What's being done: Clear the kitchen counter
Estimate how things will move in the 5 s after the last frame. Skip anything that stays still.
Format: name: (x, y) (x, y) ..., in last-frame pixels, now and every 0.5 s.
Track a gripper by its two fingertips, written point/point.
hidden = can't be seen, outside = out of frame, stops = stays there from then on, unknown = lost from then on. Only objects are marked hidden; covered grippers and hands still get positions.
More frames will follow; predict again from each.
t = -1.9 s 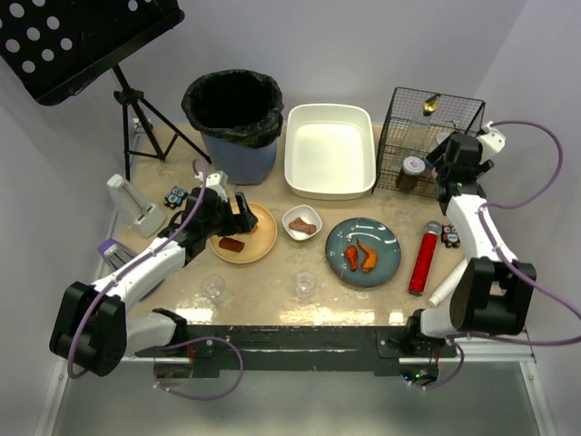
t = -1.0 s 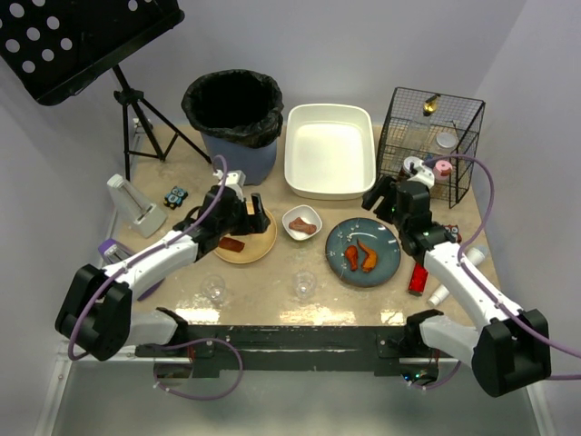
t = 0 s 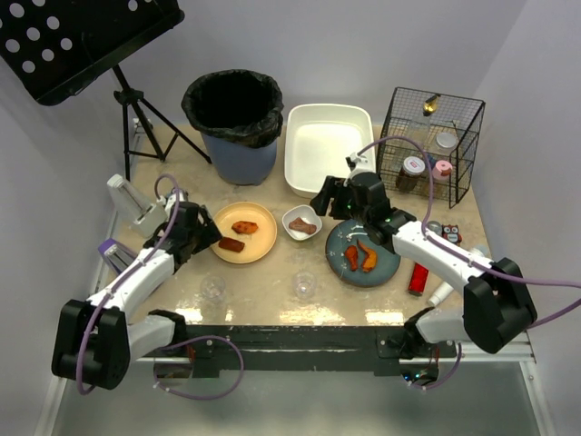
yellow plate: (243, 233) (243, 233) (243, 229) (243, 220) (249, 215) (259, 218) (262, 222) (265, 227) (267, 230) (274, 226) (290, 193)
dark brown rib piece: (231, 244) (231, 244) (232, 241) (231, 232) (235, 226) (244, 227) (246, 230) (248, 233) (250, 236) (257, 231) (272, 194)
orange grilled chicken piece: (244, 227) (244, 227) (245, 224) (245, 215) (252, 210) (264, 212) (267, 217) (271, 222) (274, 226) (280, 222) (297, 190)
robot's left gripper: (196, 244)/(218, 233) (204, 247)/(216, 240) (212, 238)/(212, 238) (209, 231)/(209, 231) (215, 216)/(215, 216) (227, 217)/(227, 217) (234, 218)/(234, 218) (236, 219)/(236, 219) (236, 220)/(236, 220) (229, 216)/(242, 216) (219, 209)/(236, 209)
robot's right gripper: (312, 202)/(332, 203) (312, 202)/(332, 203) (312, 201)/(332, 202) (309, 202)/(330, 202) (295, 204)/(314, 201) (287, 205)/(303, 203) (286, 207)/(299, 206) (287, 210)/(293, 209) (287, 215)/(289, 215) (294, 211)/(296, 212) (316, 186)/(318, 186)

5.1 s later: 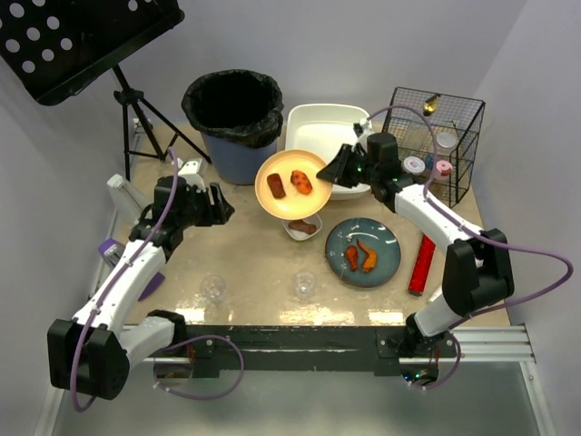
yellow plate: (293, 184) (291, 143) (281, 97) (265, 77) (248, 71) (243, 67) (238, 78) (236, 82) (281, 72) (326, 62) (328, 100)
dark brown rib piece: (276, 185) (271, 143) (262, 106) (249, 93) (236, 91) (233, 90) (235, 106) (221, 121) hidden hidden hidden
orange grilled chicken piece: (301, 182) (300, 141) (290, 100) (274, 85) (257, 87) (253, 90) (250, 102) (231, 122) hidden hidden hidden
robot's left gripper: (214, 209)/(233, 209) (209, 217)/(229, 215) (212, 221)/(231, 220) stops
robot's right gripper: (318, 175)/(320, 176) (320, 133)/(322, 134) (309, 94)/(311, 95) (297, 65)/(299, 67) (270, 73)/(272, 75) (271, 65)/(275, 66) (260, 73)/(263, 72) (254, 74)/(258, 73) (301, 37)/(305, 38) (354, 69)/(357, 71) (348, 107)/(350, 109)

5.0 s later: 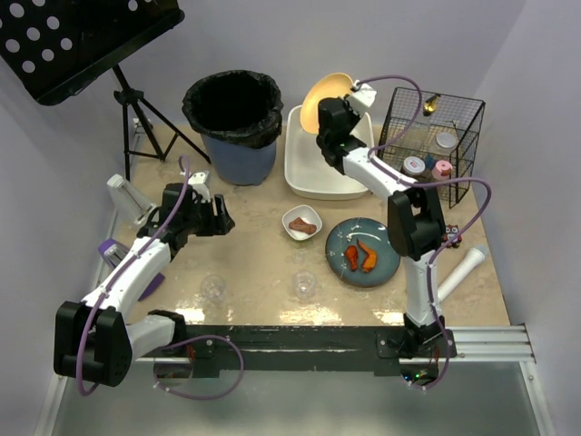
yellow plate: (328, 104) (326, 119) (321, 134) (320, 139) stops
robot's left gripper: (215, 224)/(234, 223) (216, 224)/(234, 223) (216, 224)/(234, 223) (216, 224)/(235, 224) (217, 224)/(235, 223) (217, 223)/(235, 223) (239, 225)/(265, 229) (295, 233)/(318, 237) (315, 241)/(333, 242) (322, 250)/(333, 250) (328, 249)/(335, 249)
robot's right gripper: (348, 109)/(351, 111) (346, 122)/(348, 123) (342, 135)/(344, 136) (340, 140)/(351, 145) (336, 142)/(352, 148) (340, 140)/(361, 148) (352, 137)/(378, 146) (366, 144)/(392, 154) (368, 152)/(393, 163) (372, 155)/(396, 167) (373, 157)/(397, 169)

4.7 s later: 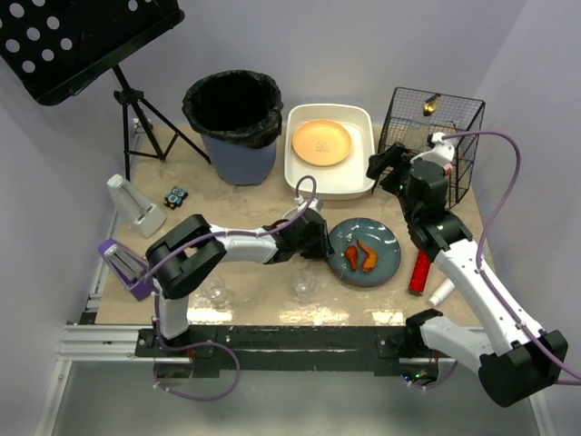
robot's left gripper: (326, 251)/(333, 251) (329, 247)/(340, 246) (336, 244)/(339, 244) (338, 243)/(341, 243) (341, 242)/(343, 242) (340, 242)/(342, 242) (341, 242)/(343, 242) (337, 246)/(340, 246) (337, 244)/(350, 244) (344, 241)/(344, 241) (339, 239)/(339, 239)

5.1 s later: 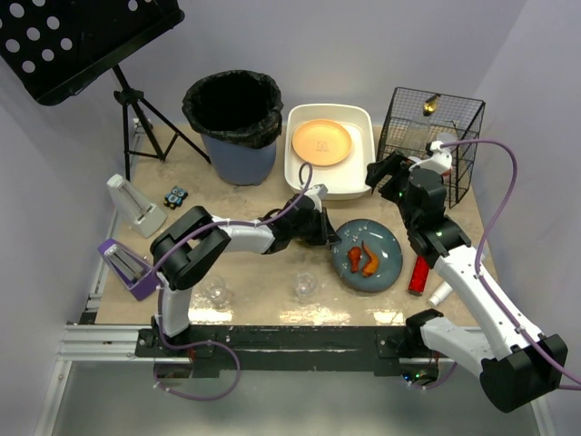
clear drinking glass: (304, 284) (304, 284) (304, 284) (304, 284) (304, 284) (303, 284) (301, 283) (296, 255) (283, 224) (277, 209) (278, 208)
robot's left gripper: (338, 239)/(338, 239) (338, 244)/(343, 245) (320, 237)/(340, 241) (296, 228)/(320, 235) (269, 263)/(292, 270) (279, 269)/(297, 275) (288, 275)/(295, 278) (288, 259)/(288, 259) (275, 210)/(275, 210) (267, 205)/(267, 205) (268, 203)/(268, 203)
robot's right gripper: (370, 165)/(394, 176) (370, 165)/(394, 177) (370, 165)/(394, 177) (372, 165)/(396, 177) (362, 168)/(387, 178) (363, 170)/(387, 179) (363, 171)/(388, 180) (355, 173)/(380, 178) (316, 188)/(330, 179) (310, 200)/(315, 184) (291, 209)/(294, 198)

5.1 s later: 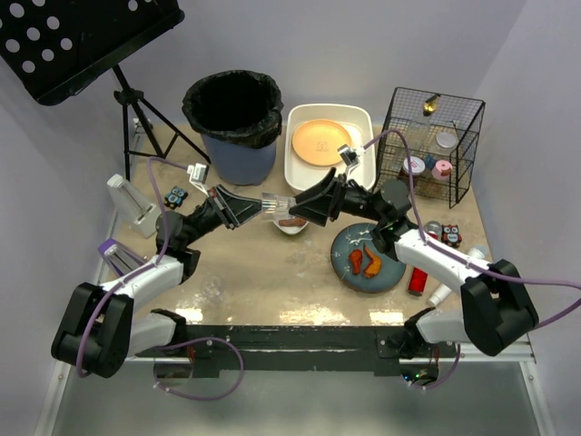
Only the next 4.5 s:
clear drinking glass: (278, 207) (278, 206) (282, 200) (288, 190) (299, 178) (313, 163) (316, 165) (315, 172) stops
robot's left gripper: (268, 203)/(268, 203) (268, 202)/(268, 202) (269, 202)/(269, 202) (270, 202)/(269, 202) (254, 193)/(260, 195) (225, 202)/(244, 202) (213, 211)/(234, 211) stops
robot's right gripper: (290, 209)/(292, 199) (288, 208)/(289, 199) (286, 210)/(286, 203) (286, 208)/(286, 203) (313, 142)/(325, 140) (314, 150)/(329, 148) (311, 160)/(326, 157) (313, 174)/(327, 170) (309, 176)/(329, 170) (302, 172)/(326, 166)

